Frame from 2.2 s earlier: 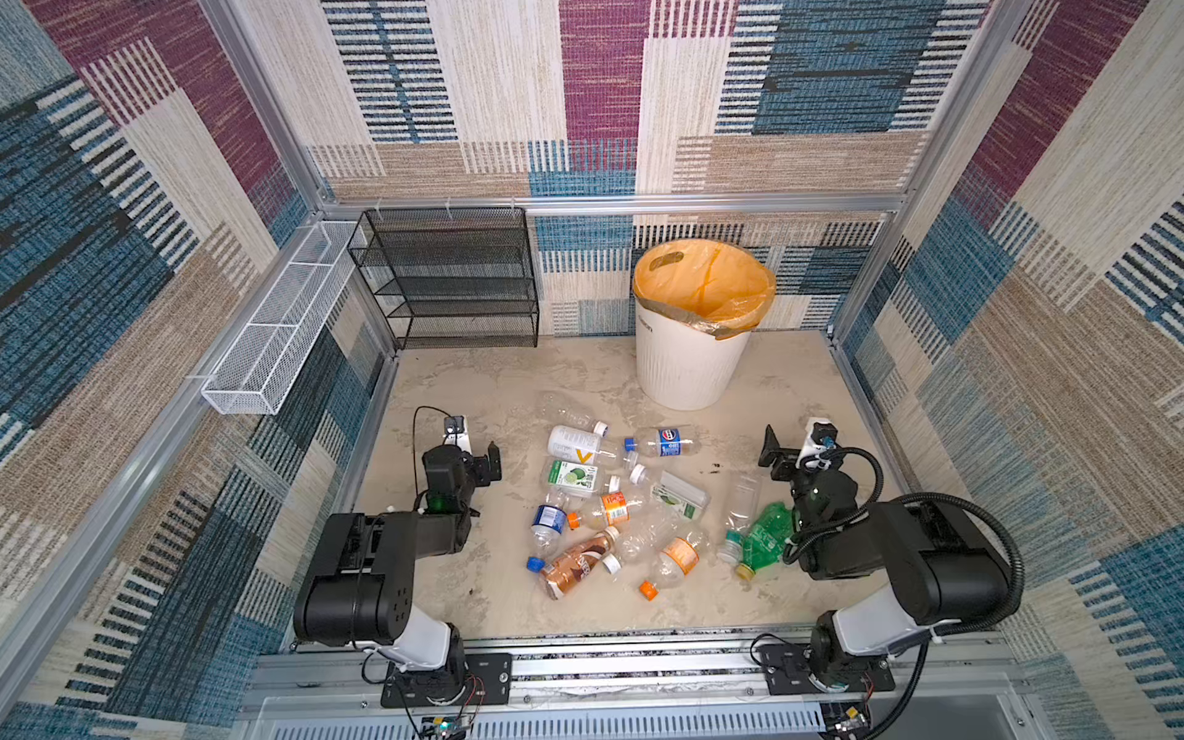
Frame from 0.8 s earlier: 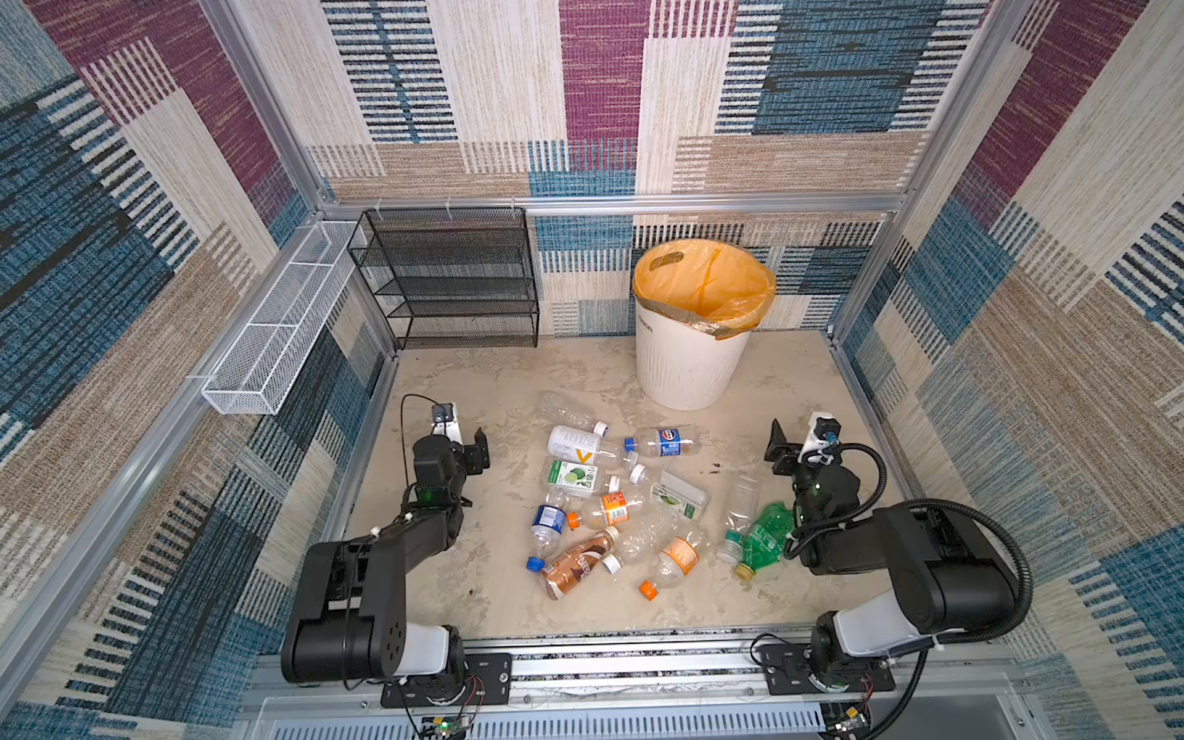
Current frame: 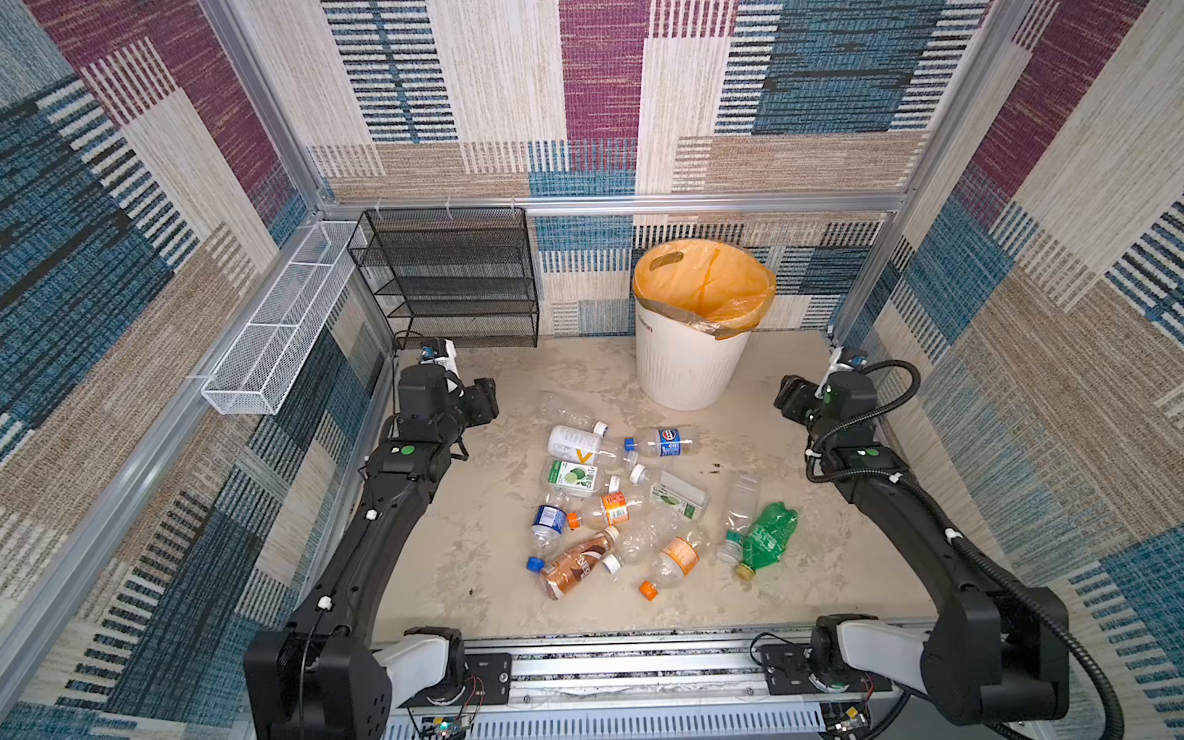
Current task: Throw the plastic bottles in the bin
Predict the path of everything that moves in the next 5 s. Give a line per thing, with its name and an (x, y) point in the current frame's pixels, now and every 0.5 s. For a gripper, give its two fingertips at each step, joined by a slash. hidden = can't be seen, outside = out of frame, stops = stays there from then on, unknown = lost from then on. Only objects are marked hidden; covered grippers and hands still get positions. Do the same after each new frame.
clear bottle with teal label: (738, 520) (738, 520) (737, 522) (736, 526) (742, 502) (772, 424) hidden hidden hidden hidden hidden
robot's left gripper: (461, 389)/(493, 382) (485, 421)/(517, 419) (488, 421)/(519, 420) (489, 422)/(519, 420) (488, 423)/(519, 422) (492, 425)/(522, 424) (491, 424)/(524, 423) (511, 433)/(543, 430) (535, 463)/(567, 459) (531, 510)/(563, 505) (535, 532)/(567, 528)
robot's right gripper: (785, 377)/(820, 392) (725, 463)/(758, 479) (727, 470)/(762, 492) (723, 487)/(758, 507) (729, 480)/(750, 493) (798, 452)/(818, 470) (754, 211)/(782, 238) (809, 263)/(854, 284) (814, 403)/(868, 421) (787, 475)/(824, 508) (783, 467)/(817, 500)

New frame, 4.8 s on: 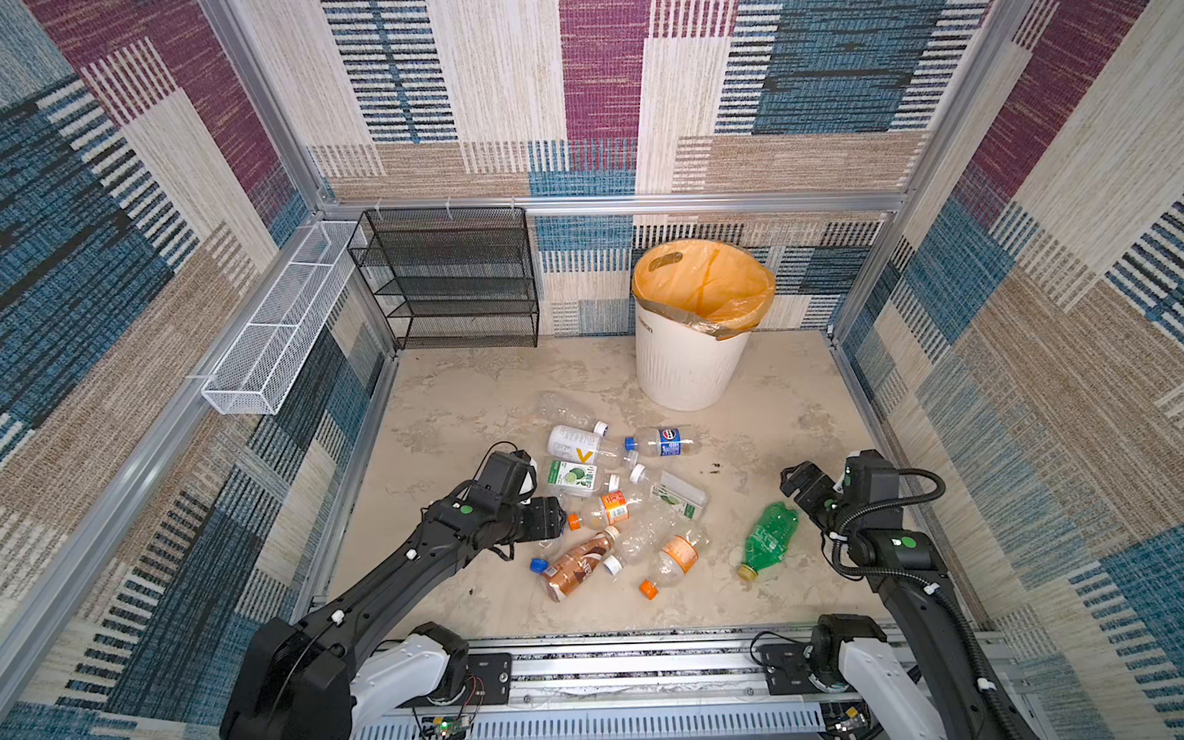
blue-label bottle with blue cap: (548, 527) (549, 531) (551, 509) (549, 481) hidden hidden hidden hidden hidden hidden hidden
green plastic bottle: (766, 538) (766, 538) (766, 538) (766, 538) (766, 538) (766, 538) (780, 514) (815, 453) (850, 392) (908, 333) hidden
robot's left gripper: (532, 523)/(565, 519) (536, 532)/(564, 528) (535, 521)/(556, 518) (548, 439)/(569, 433) (616, 242)/(648, 231) (498, 325)/(536, 313) (489, 403)/(530, 397) (488, 408)/(528, 402) (491, 414)/(528, 407) (515, 423)/(551, 421) (526, 462)/(568, 470)
robot's right gripper: (783, 472)/(818, 506) (783, 462)/(817, 494) (782, 461)/(816, 493) (779, 461)/(813, 492) (778, 454)/(812, 485) (787, 462)/(823, 495) (758, 503)/(791, 538) (753, 521)/(783, 550) (783, 439)/(807, 457) (859, 182)/(899, 196) (736, 225)/(790, 228)

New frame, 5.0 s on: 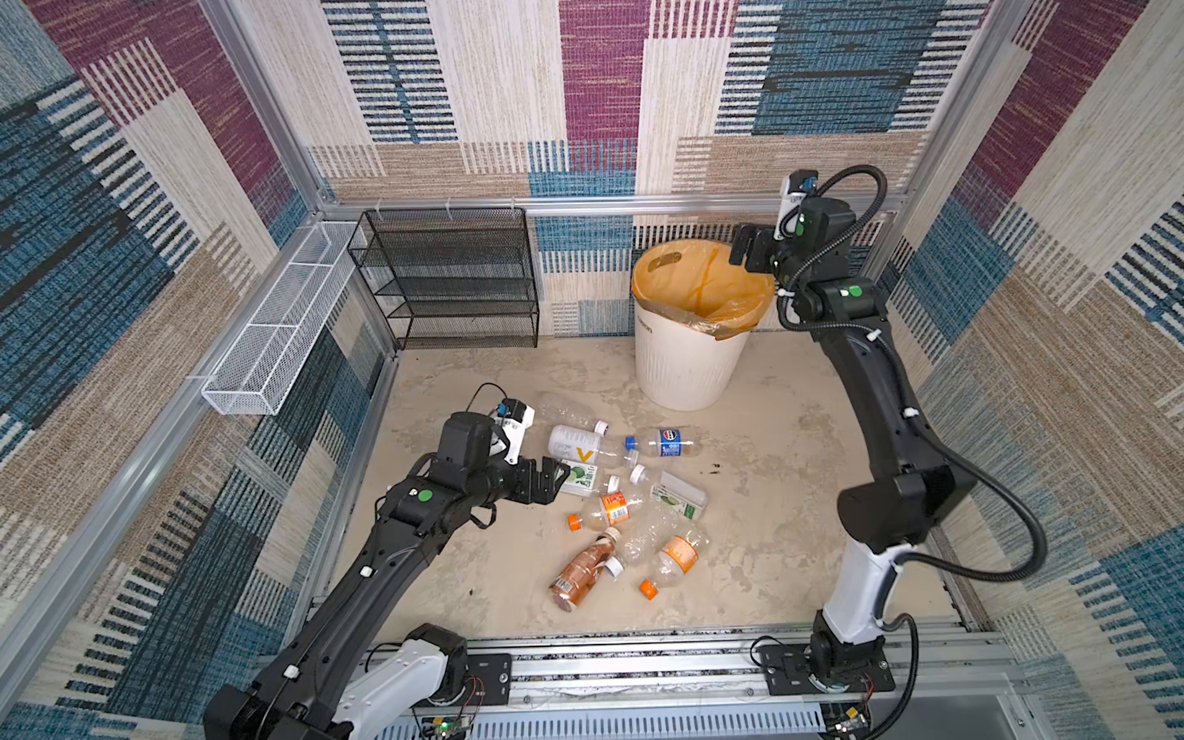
brown coffee bottle: (583, 572) (583, 572) (583, 572) (583, 572) (579, 564) (561, 516) (609, 380) (658, 244) hidden hidden hidden
robot's left gripper: (526, 462)/(568, 470) (556, 506)/(595, 531) (560, 548)/(600, 570) (559, 570)/(598, 588) (563, 577)/(587, 586) (552, 534)/(578, 543) (538, 471)/(561, 464) (616, 253)/(644, 247) (553, 302)/(581, 289) (497, 388)/(531, 376) (490, 424)/(527, 416)
robot's right gripper: (736, 225)/(790, 228) (811, 332)/(873, 346) (766, 425)/(814, 442) (758, 447)/(801, 468) (758, 452)/(799, 473) (756, 451)/(797, 471) (754, 452)/(795, 472) (743, 451)/(783, 471) (757, 425)/(798, 444) (744, 441)/(788, 455) (677, 509)/(718, 528)

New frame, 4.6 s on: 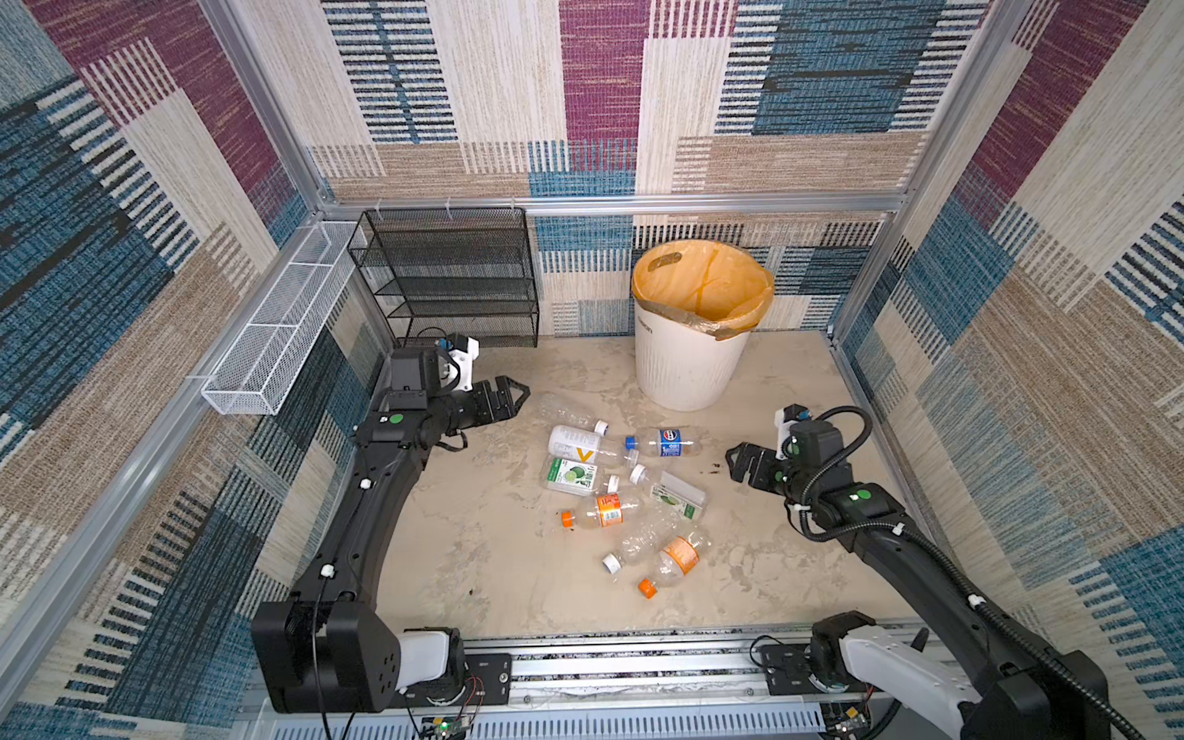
bottle with pale orange label: (675, 561) (677, 563) (680, 566) (688, 566) (714, 560) (748, 547) (755, 526) (781, 423) (838, 194) hidden hidden
robot's left gripper: (492, 400)/(529, 390) (490, 423)/(527, 416) (491, 423)/(527, 416) (491, 424)/(527, 418) (493, 427)/(528, 419) (493, 427)/(528, 420) (493, 427)/(528, 420) (505, 431)/(539, 425) (546, 438)/(583, 449) (545, 469)/(585, 493) (572, 492)/(605, 523)
robot's right gripper: (727, 454)/(771, 466) (675, 518)/(715, 539) (670, 550)/(707, 575) (680, 543)/(707, 565) (717, 527)/(736, 547) (732, 518)/(764, 545) (741, 535)/(763, 554) (775, 421)/(799, 436) (877, 201)/(921, 211) (743, 211)/(807, 212) (818, 339)/(882, 357)

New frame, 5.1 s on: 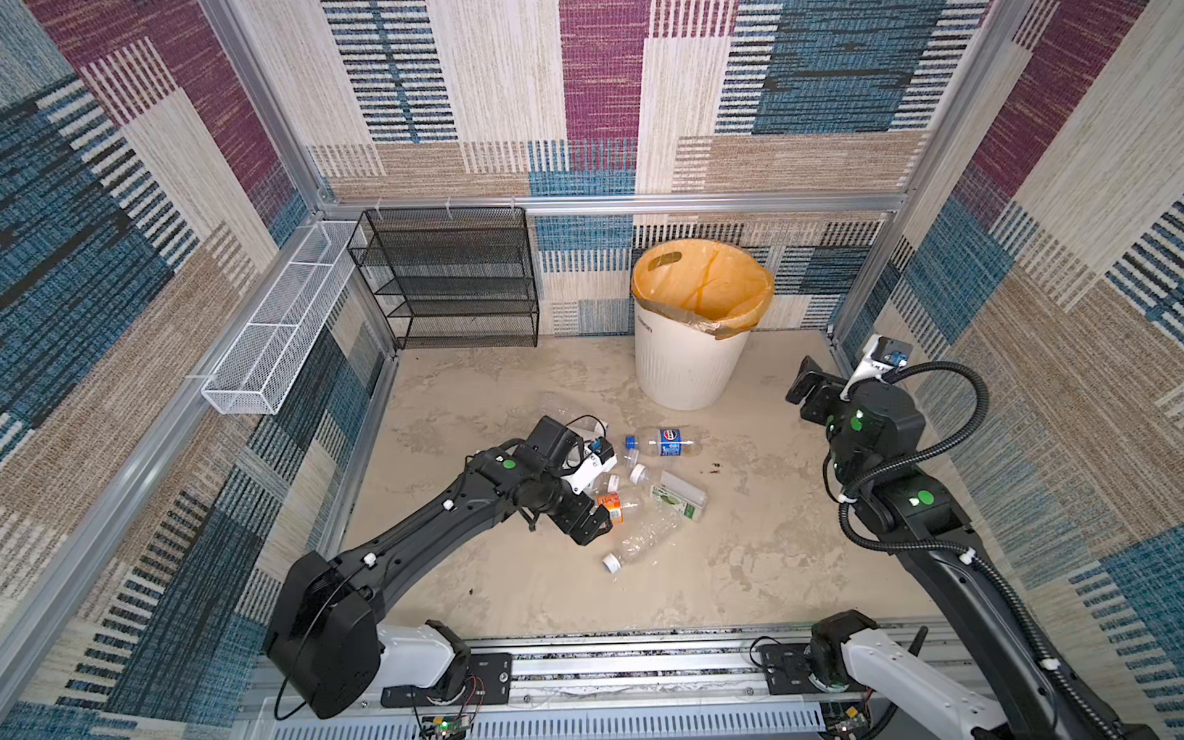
bottle with bright orange label: (603, 511) (604, 513) (606, 515) (606, 507) (592, 425) (636, 294) hidden hidden hidden hidden hidden
square bottle with green-white label: (673, 492) (673, 492) (673, 492) (673, 492) (673, 492) (673, 492) (673, 492) (673, 492) (673, 492) (673, 492) (707, 468)
robot's left gripper: (577, 496)/(608, 528) (592, 497)/(622, 525) (593, 506)/(620, 530) (592, 505)/(614, 523) (583, 441)/(606, 460) (616, 199)/(649, 215) (630, 312)/(670, 325) (498, 359)/(543, 369) (512, 409)/(550, 418) (520, 410)/(556, 418) (522, 412)/(557, 420)
robot's right gripper: (807, 358)/(867, 378) (754, 423)/(801, 437) (753, 423)/(798, 437) (756, 422)/(802, 437) (759, 415)/(805, 430) (761, 405)/(805, 420) (762, 406)/(806, 420) (729, 441)/(770, 444) (679, 464)/(716, 453) (665, 491)/(695, 475) (666, 493)/(686, 481)

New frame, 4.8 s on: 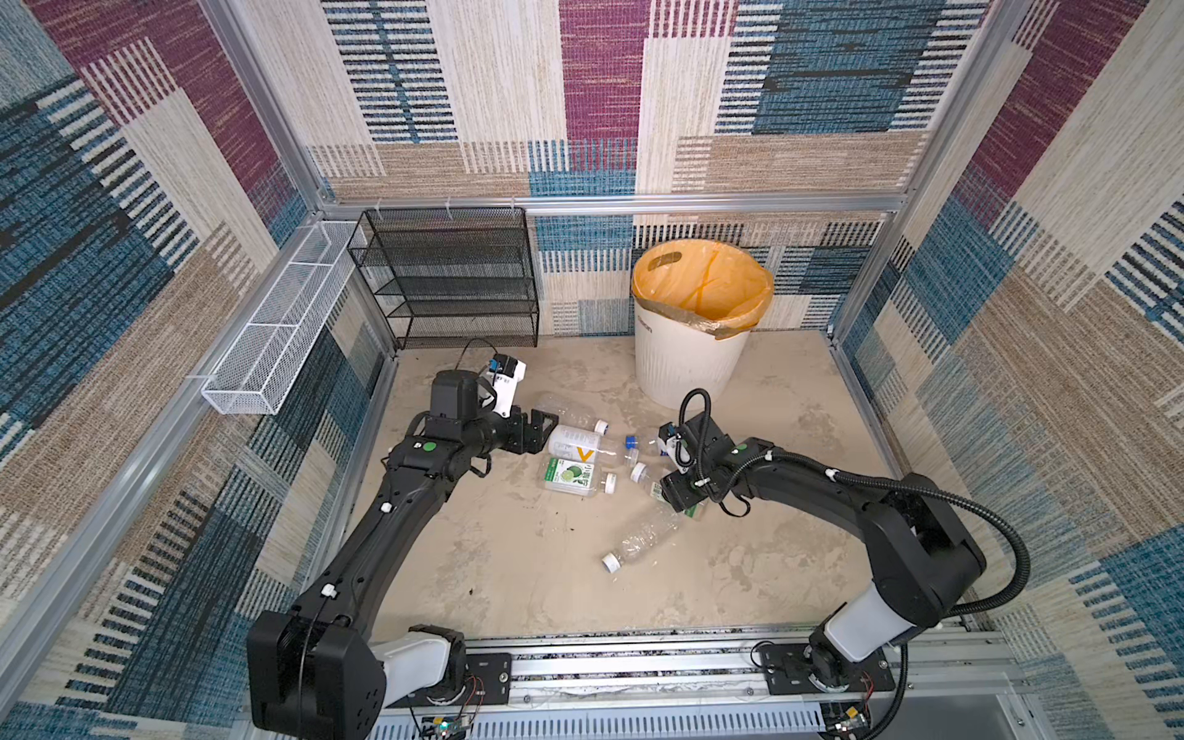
square bottle with green-white label: (673, 492) (757, 432) (841, 371) (892, 335) hidden hidden hidden hidden hidden hidden hidden
clear bottle with white cap: (642, 540) (642, 540) (642, 540) (642, 540) (642, 540) (642, 540) (642, 539) (641, 505) (643, 357) (646, 209) (538, 457)
robot's left gripper: (521, 411)/(556, 420) (523, 413)/(558, 421) (527, 414)/(561, 422) (577, 434)/(609, 456) (596, 481)/(630, 516) (627, 505)/(658, 541) (634, 528)/(662, 564) (631, 517)/(652, 542) (589, 401)/(622, 429) (635, 178)/(692, 214) (581, 262)/(633, 290)
robot's right gripper: (664, 496)/(691, 480) (672, 474)/(689, 464) (731, 398)/(754, 392) (882, 263)/(918, 266) (772, 218)/(844, 217) (785, 355)/(846, 366) (762, 422)/(811, 436) (760, 413)/(807, 428) (764, 407)/(809, 421) stops

